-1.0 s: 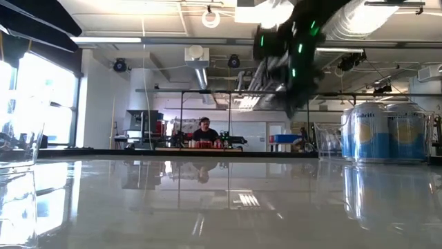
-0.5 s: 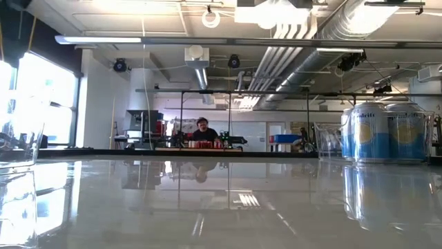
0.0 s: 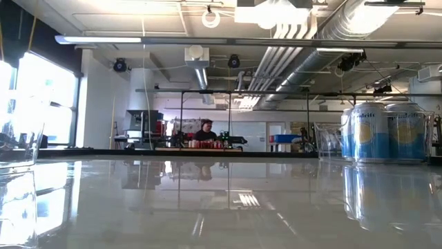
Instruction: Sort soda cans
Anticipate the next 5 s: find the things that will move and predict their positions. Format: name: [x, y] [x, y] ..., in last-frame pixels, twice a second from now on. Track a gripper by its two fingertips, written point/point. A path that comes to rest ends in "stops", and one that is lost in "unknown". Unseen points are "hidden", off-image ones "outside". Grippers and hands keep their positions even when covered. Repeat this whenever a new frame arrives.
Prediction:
robot's left gripper: outside outside [100, 19]/[100, 19] [103, 31]/[103, 31] [101, 38]/[101, 38] [99, 52]/[99, 52] [100, 56]/[100, 56] stops
robot's right gripper: outside outside [370, 8]/[370, 8] [369, 13]/[369, 13] [363, 29]/[363, 29] [350, 64]/[350, 64] [345, 69]/[345, 69] stops

